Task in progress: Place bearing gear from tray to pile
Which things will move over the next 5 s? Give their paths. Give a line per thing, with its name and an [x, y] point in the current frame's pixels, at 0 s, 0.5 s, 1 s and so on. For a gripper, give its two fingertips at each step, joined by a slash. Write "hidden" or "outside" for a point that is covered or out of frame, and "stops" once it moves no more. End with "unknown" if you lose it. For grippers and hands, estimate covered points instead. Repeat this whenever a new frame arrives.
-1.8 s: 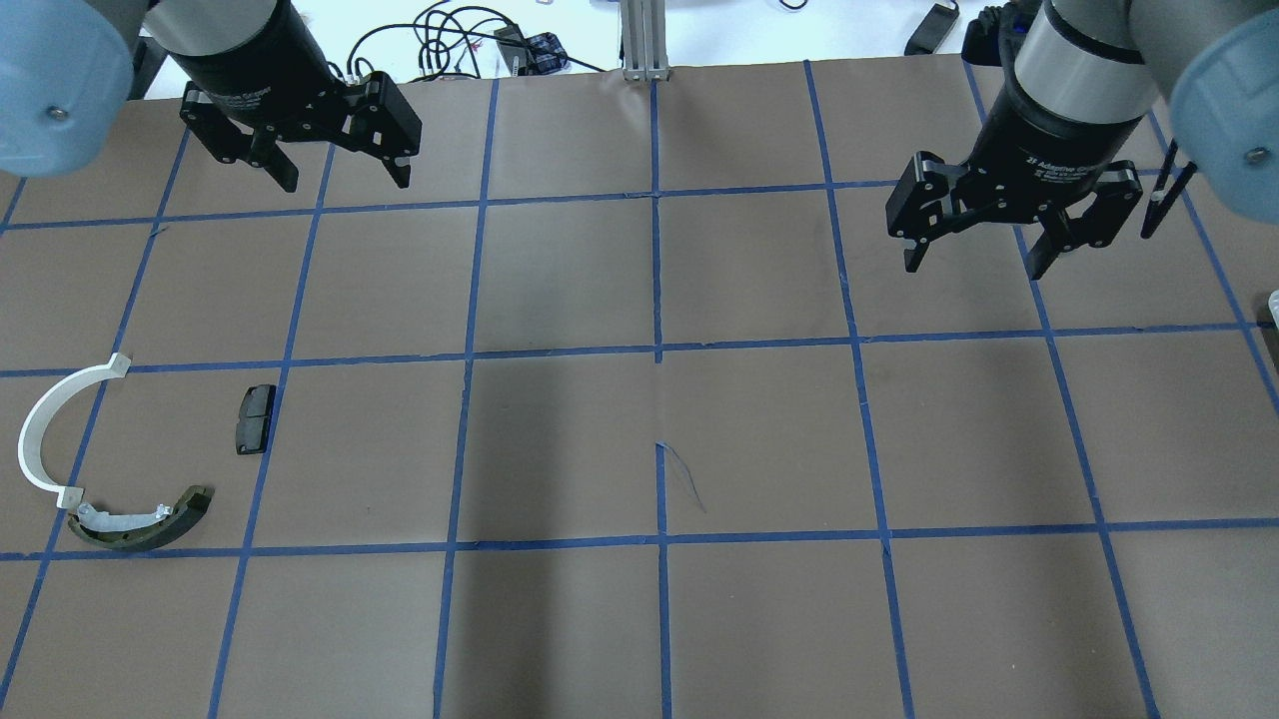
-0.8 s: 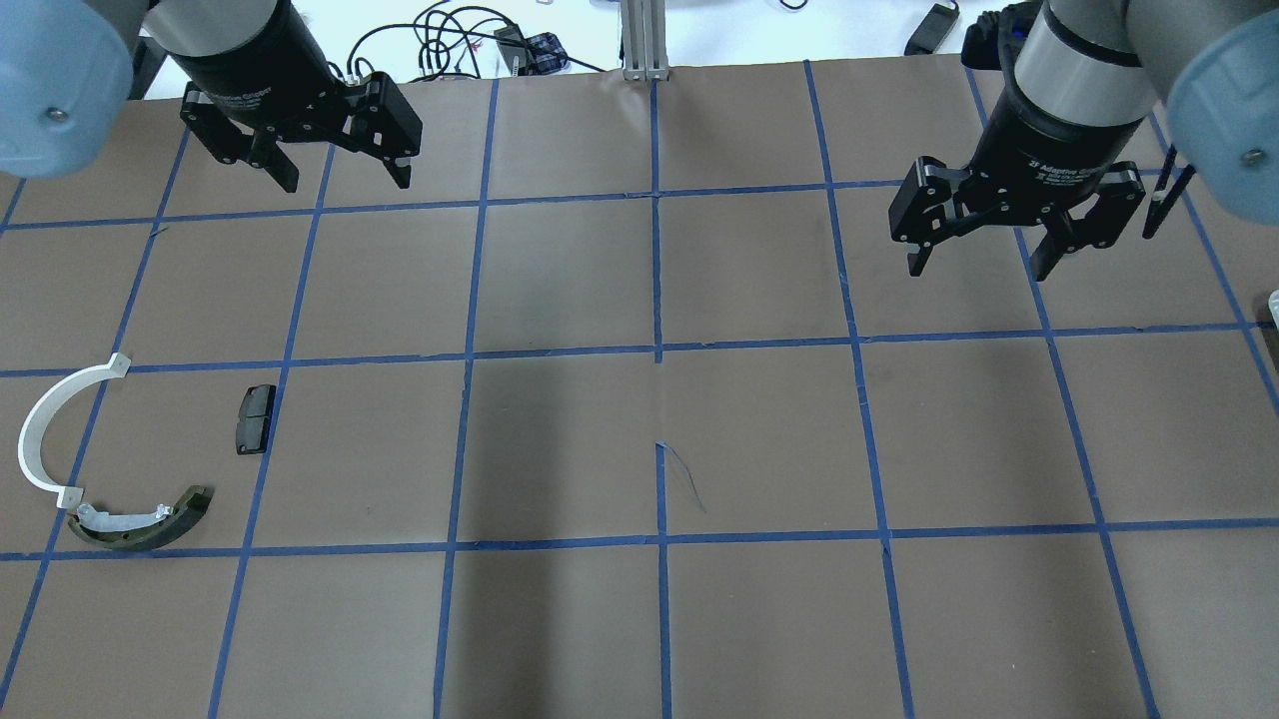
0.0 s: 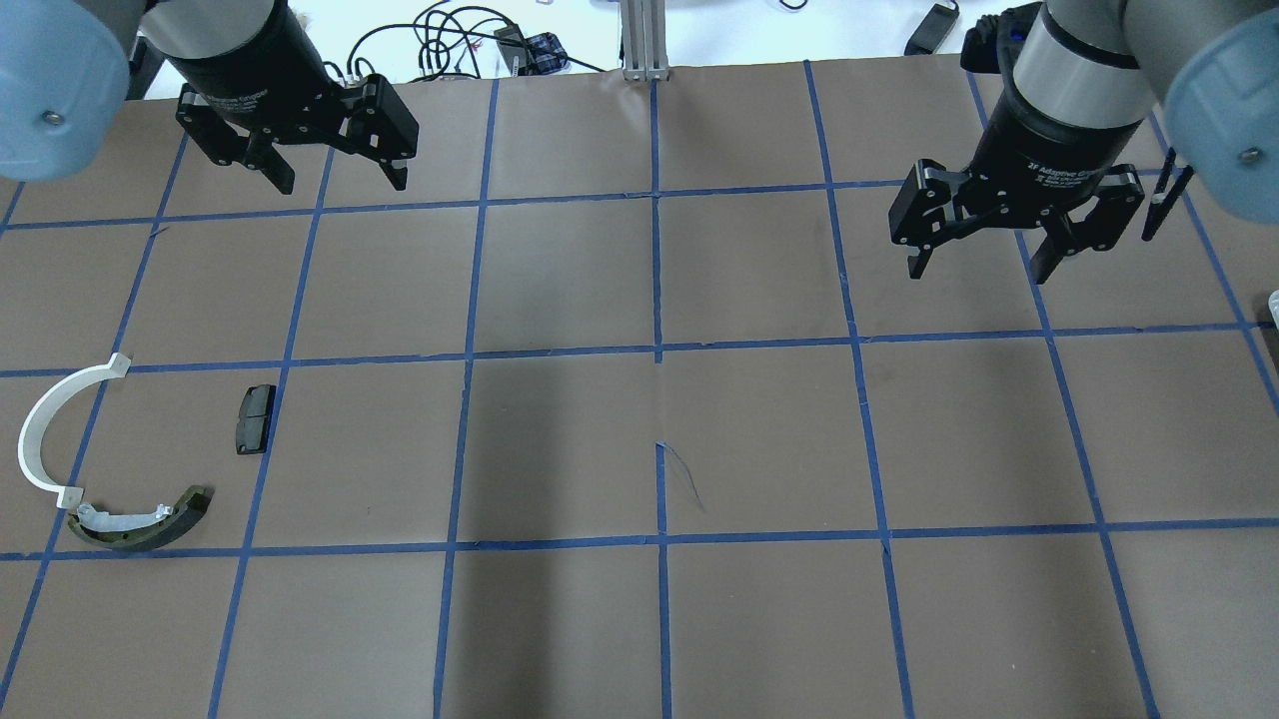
robot's right gripper: [917, 270]/[1031, 276] [921, 269]/[1035, 275] [1025, 245]/[1143, 258] [1261, 251]/outside outside outside outside outside outside outside outside

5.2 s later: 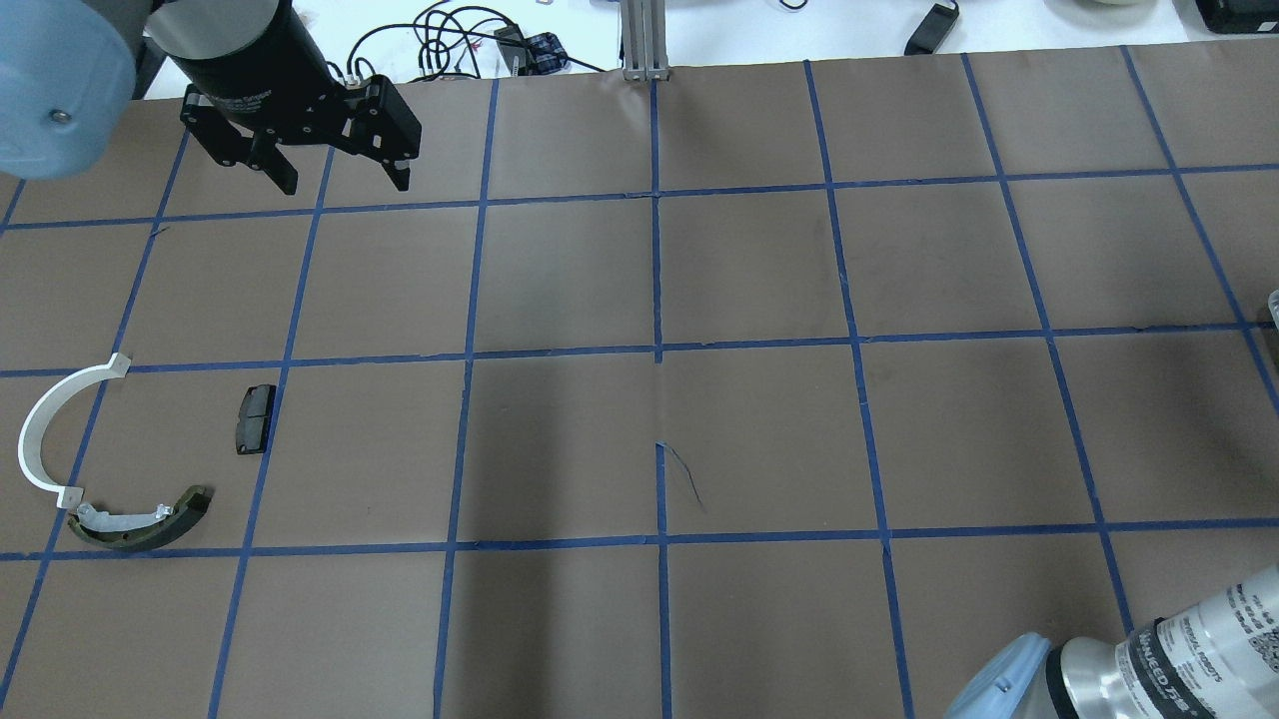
small black bearing gear: hidden hidden hidden [1139, 214] [897, 256] [705, 318] [621, 393] [602, 414] stops
robot's left gripper: [298, 186]/[401, 182] [297, 185]/[399, 180] [298, 185]/[400, 181] [298, 185]/[401, 181] [300, 186]/[403, 182] [301, 187]/[403, 183] [303, 190]/[405, 187] [313, 214]/[412, 211] [343, 240]/[440, 239] [468, 329]/[551, 333] [539, 387]/[613, 391]
robot's right gripper: outside outside outside [1155, 213]/[1178, 216] [866, 247]/[886, 253] [687, 323]/[706, 330] [611, 394]/[628, 402] [590, 397]/[635, 416] [700, 305]/[771, 335] [891, 245]/[972, 275] [1083, 247]/[1172, 269]

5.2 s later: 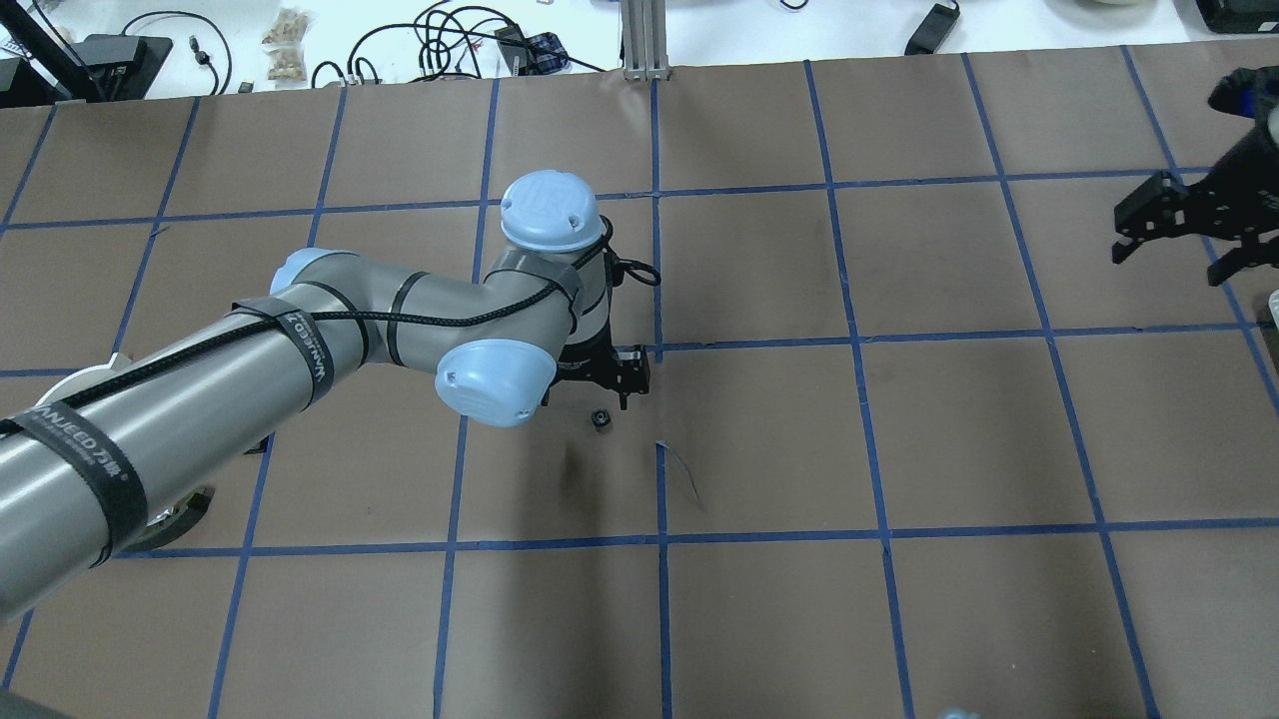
small black bearing gear: [600, 417] [600, 417] [599, 418] [565, 383] [473, 332] [337, 328] [204, 369] [212, 375] stops
robot's left gripper: [550, 400]/[622, 403] [564, 416]/[628, 418] [584, 423]/[609, 424] [583, 396]/[601, 397] [447, 321]/[465, 321] [245, 351]/[263, 352] [196, 374]/[213, 377] [185, 375]/[211, 380] [146, 341]/[216, 356] [186, 280]/[267, 283] [277, 227]/[370, 227]
robot's right gripper: [1139, 257]/[1231, 277] outside outside outside outside outside outside outside outside outside outside

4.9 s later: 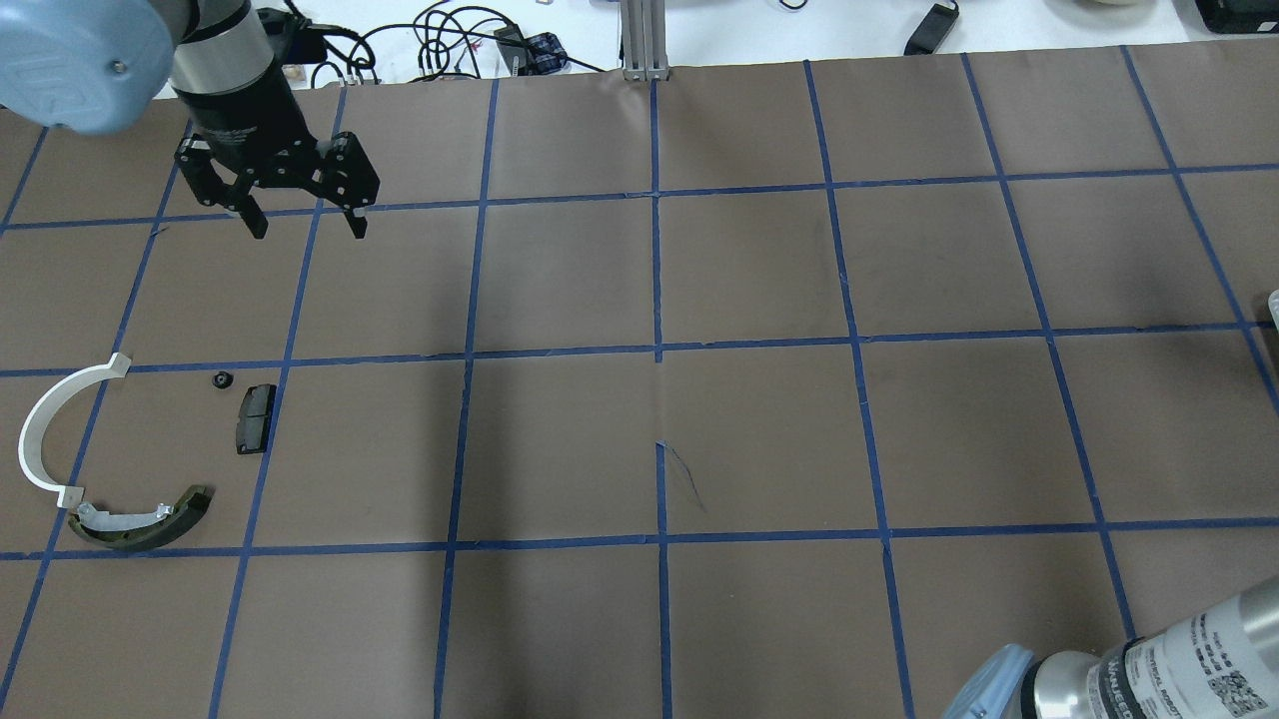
small black bearing gear: hidden [1201, 276] [947, 276] [788, 323] [670, 385] [605, 421] [594, 429] stops
robot's left gripper: [262, 235]/[353, 234] [287, 220]/[384, 222] [300, 205]/[398, 204] [301, 209]/[399, 208] [300, 211]/[398, 210] [303, 213]/[401, 213] [308, 218]/[406, 217] [414, 314]/[504, 312] [521, 415]/[596, 410] [555, 443]/[624, 438] [579, 439]/[612, 437]
robot's right gripper: outside [1207, 277]/[1229, 281] [932, 266]/[951, 273] [720, 319]/[736, 329] [636, 389]/[651, 401] [593, 420]/[610, 432] [620, 352]/[677, 389] [774, 263]/[848, 295] [928, 252]/[1023, 275] [963, 242]/[1072, 260] [968, 248]/[1078, 265]

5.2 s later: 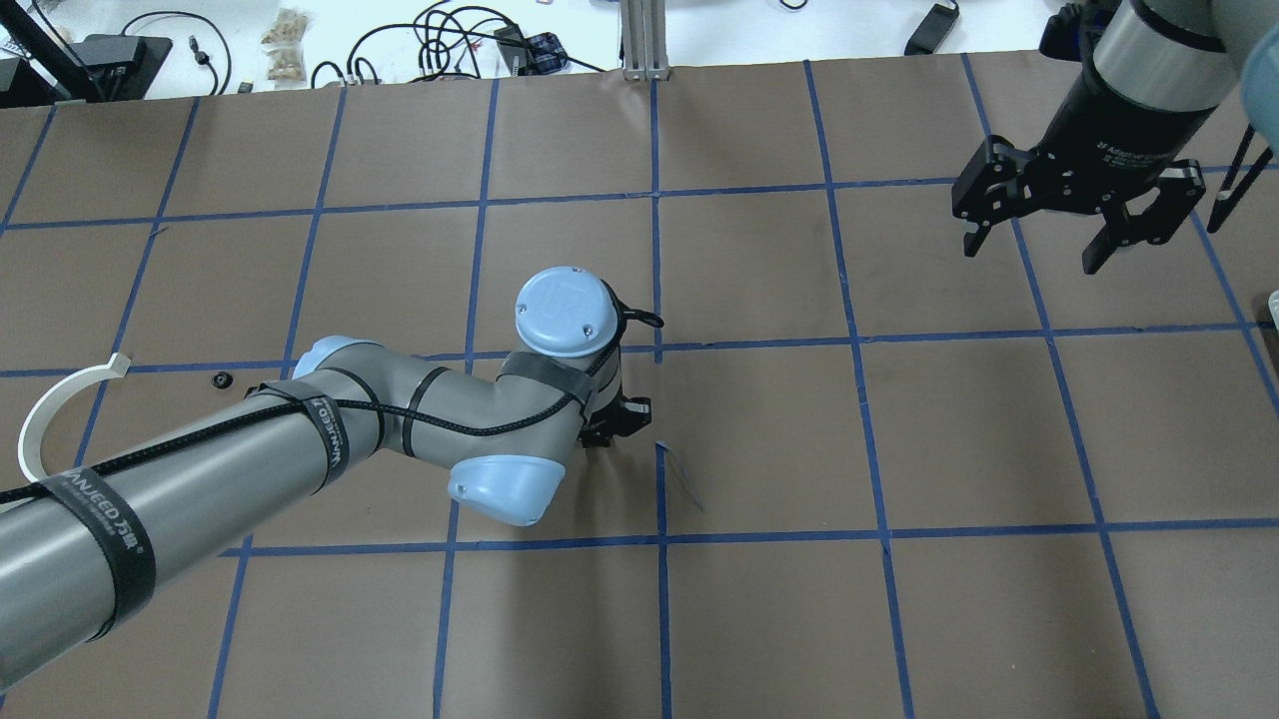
small black bearing gear: [594, 435] [574, 403] [439, 394] [288, 388] [182, 384] [164, 388] [174, 398] [192, 405] stops
robot's left gripper: [588, 438]/[604, 437] [572, 408]/[589, 407] [427, 353]/[444, 353] [260, 377]/[276, 380] [173, 384]/[188, 388] [156, 391]/[171, 394] [146, 389]/[175, 397] [116, 367]/[186, 384] [139, 316]/[222, 321] [255, 266]/[360, 268] [321, 238]/[427, 238]
robot's right gripper: [975, 249]/[1087, 265] [964, 244]/[1078, 254] [904, 258]/[1015, 260] [884, 266]/[991, 264] [883, 270]/[990, 267] [893, 273]/[1001, 269] [904, 272]/[1013, 268] stops

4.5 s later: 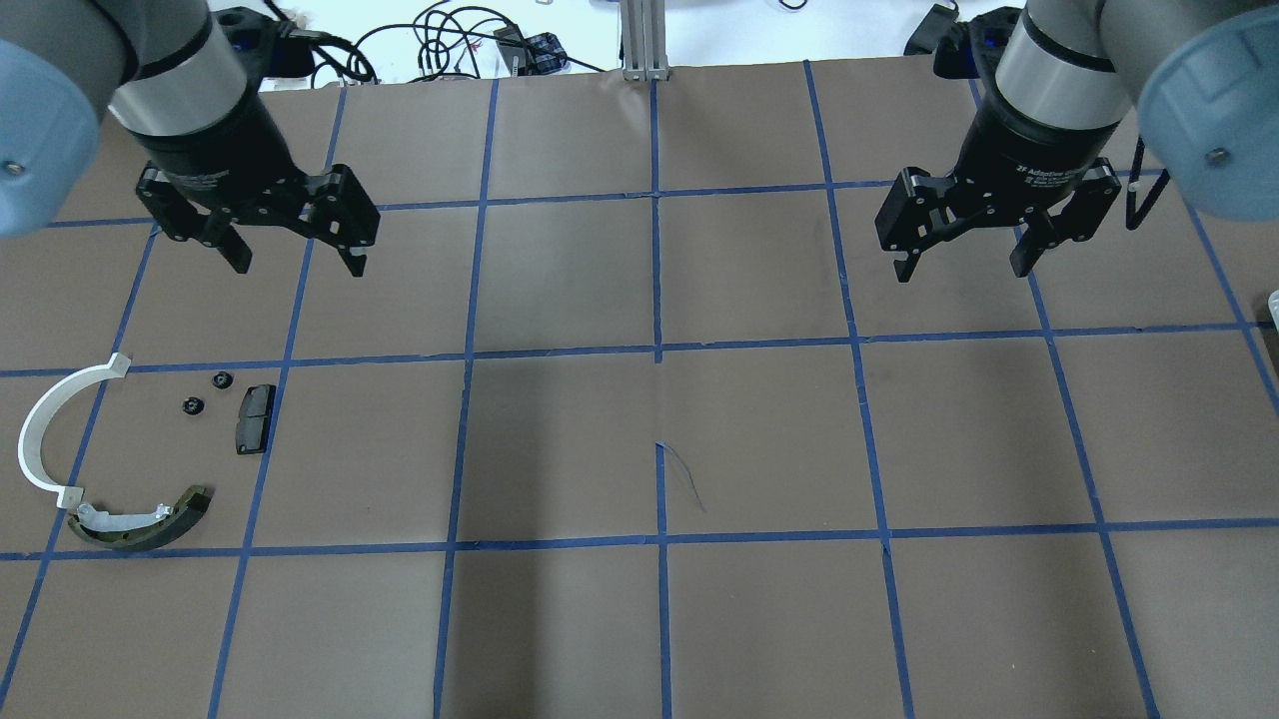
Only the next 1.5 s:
robot's left gripper: [249, 266]/[354, 268] [320, 239]/[427, 240] stops

